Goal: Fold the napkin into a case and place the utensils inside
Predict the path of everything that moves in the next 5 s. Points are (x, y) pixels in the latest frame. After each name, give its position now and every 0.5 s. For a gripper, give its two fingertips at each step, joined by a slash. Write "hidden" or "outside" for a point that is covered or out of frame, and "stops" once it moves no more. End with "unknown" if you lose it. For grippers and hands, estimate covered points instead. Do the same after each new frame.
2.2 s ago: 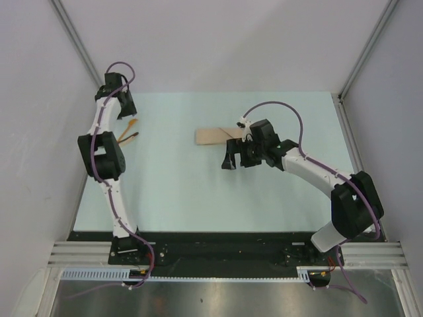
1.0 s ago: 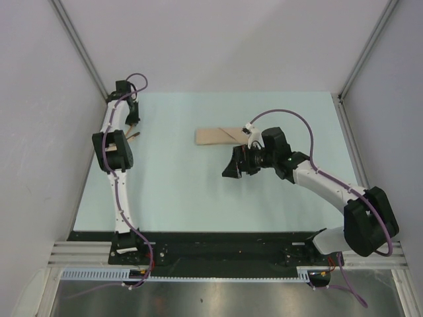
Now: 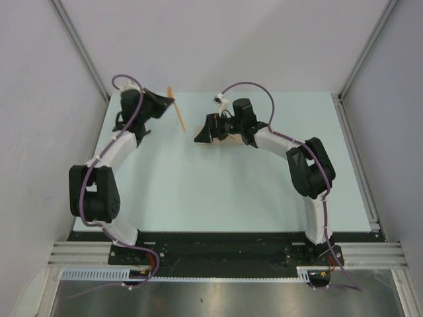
orange fork: (176, 109) (195, 131) (208, 143) (215, 153) (215, 143) (209, 133) (207, 131) (211, 132) (217, 133) stops
robot's left gripper: (173, 100)/(173, 100) (194, 128)/(194, 128) (181, 126)/(193, 119) (191, 144)/(197, 144) (199, 143)/(199, 143) (192, 133)/(192, 133) (189, 131)/(189, 131) (191, 133)/(191, 133) (200, 133)/(200, 133) (208, 129)/(208, 129) (204, 134)/(212, 128)
robot's right gripper: (195, 141)/(205, 137) (196, 148)/(200, 144) (211, 154)/(211, 154) (218, 164)/(218, 164) (222, 156)/(227, 149) (269, 137)/(269, 137) (267, 133)/(267, 133) (260, 129)/(260, 129) stops

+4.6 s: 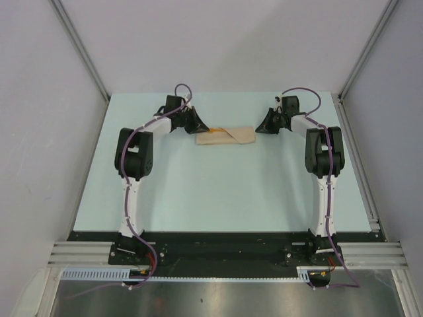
dark brown fork: hidden (134, 139) (134, 139) (134, 139) (139, 140) (146, 140) (148, 141) (148, 141) (148, 141) (150, 142) (166, 145)
beige spoon: hidden (128, 149) (128, 149) (128, 149) hidden hidden hidden (125, 176) stops
robot's left gripper: (209, 130)/(209, 130) (196, 133)/(209, 126) (125, 127)/(145, 125) (125, 134)/(143, 137) (141, 131)/(147, 132) (151, 129)/(151, 129) (159, 107)/(159, 107) (149, 130)/(163, 129) (142, 141)/(152, 141) (147, 148)/(151, 148) (162, 147)/(162, 147)
robot's right gripper: (257, 131)/(257, 131) (258, 131)/(258, 131) (263, 129)/(269, 130) (263, 131)/(267, 132) (263, 128)/(266, 129) (258, 128)/(261, 129) (235, 128)/(244, 128) (222, 136)/(229, 136) (234, 129)/(240, 129) (234, 130)/(239, 131) (219, 132)/(226, 133)

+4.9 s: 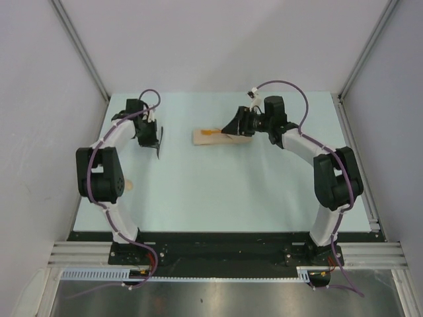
dark brown fork: (160, 143) (196, 156) (207, 160) (210, 161) (214, 162) (219, 159) (217, 157) (208, 139) (208, 136) (208, 137) (214, 136)
robot's left gripper: (159, 147)/(159, 147) (194, 157)/(194, 157) (201, 160)/(201, 160) (205, 161)/(205, 161) (207, 160)/(212, 160) (205, 168)/(210, 169) (207, 162)/(207, 162) (196, 144)/(196, 144) (197, 138)/(197, 138) (197, 140)/(197, 140) (205, 138)/(205, 138)
robot's right gripper: (222, 131)/(229, 132) (197, 137)/(202, 140) (207, 142)/(215, 145) (218, 152)/(225, 157) (217, 153)/(217, 153) (220, 151)/(220, 151) (220, 148)/(220, 151) (255, 112)/(258, 113) (260, 135)/(262, 136) (258, 132)/(260, 132) (253, 132)/(255, 133)

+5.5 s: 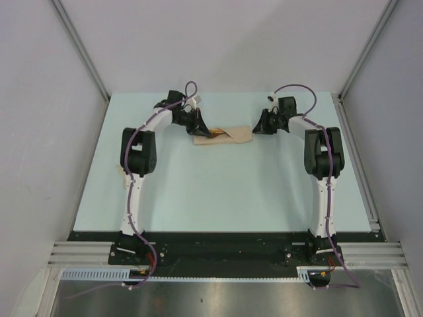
beige spoon: (124, 178) (124, 178) hidden (124, 178) (124, 178) (124, 178) (124, 178) (124, 178) (123, 178) (138, 177) (161, 175)
robot's left gripper: (212, 136)/(212, 136) (209, 135)/(212, 133) (188, 118)/(202, 112) (122, 156)/(142, 145) (119, 183)/(133, 176) (129, 175)/(130, 175) (122, 178)/(133, 172) (116, 189)/(126, 182) (118, 174)/(127, 169) (125, 169)/(125, 169) (159, 165)/(159, 165)
robot's right gripper: (254, 132)/(255, 132) (253, 132)/(255, 132) (254, 132)/(256, 132) (259, 131)/(263, 133) (259, 132)/(262, 134) (262, 126)/(265, 127) (253, 127)/(256, 128) (254, 126)/(256, 127) (252, 125)/(255, 126) (251, 124)/(254, 125) (224, 135)/(227, 135)

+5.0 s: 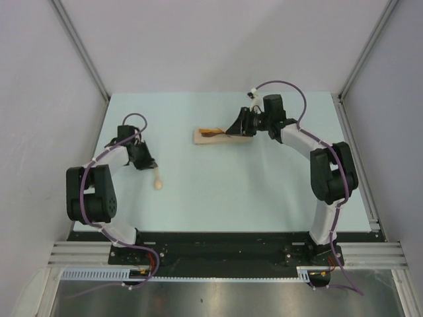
beige spoon: (157, 176) (196, 173) (202, 173) (205, 170) (212, 163) (220, 155) (220, 152) stops
robot's left gripper: (156, 166)/(156, 166) (201, 162)/(201, 161) (205, 162)/(205, 162) (207, 158)/(207, 158) (210, 159)/(225, 168) (210, 160)/(217, 168) (216, 155)/(216, 155) (206, 152)/(206, 152) (209, 159)/(209, 159) (211, 159)/(212, 158) (201, 157)/(204, 155)
robot's right gripper: (226, 133)/(229, 134) (203, 149)/(205, 150) (205, 153)/(207, 155) (205, 155)/(205, 155) (223, 146)/(223, 146) (227, 141)/(227, 141) (232, 141)/(233, 144) (230, 137)/(234, 141) (226, 144)/(229, 146) (223, 142)/(223, 142) (227, 145)/(227, 145)

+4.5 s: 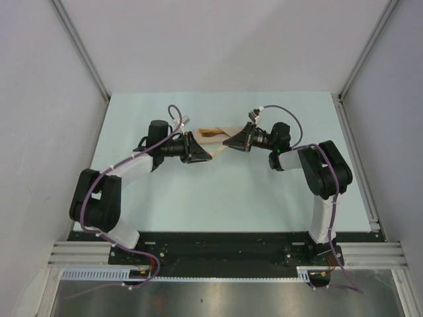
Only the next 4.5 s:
beige spoon: (219, 150) (218, 150) (218, 150) (212, 135) (208, 135) (210, 135) (213, 133) (220, 135) (225, 136) (226, 137)
robot's left gripper: (210, 159)/(212, 157) (201, 156)/(204, 155) (204, 156)/(206, 155) (204, 137)/(204, 137) (194, 138)/(194, 138) (195, 135)/(195, 135) (200, 134)/(200, 134) (205, 134)/(205, 134) (217, 138)/(217, 138) (198, 128)/(214, 122)
robot's right gripper: (224, 143)/(224, 143) (227, 144)/(227, 144) (224, 144)/(224, 144) (234, 133)/(235, 136) (261, 127)/(261, 127) (259, 134)/(259, 134) (258, 133)/(258, 133) (255, 134)/(255, 134) (254, 136)/(254, 136) (263, 133)/(267, 135)

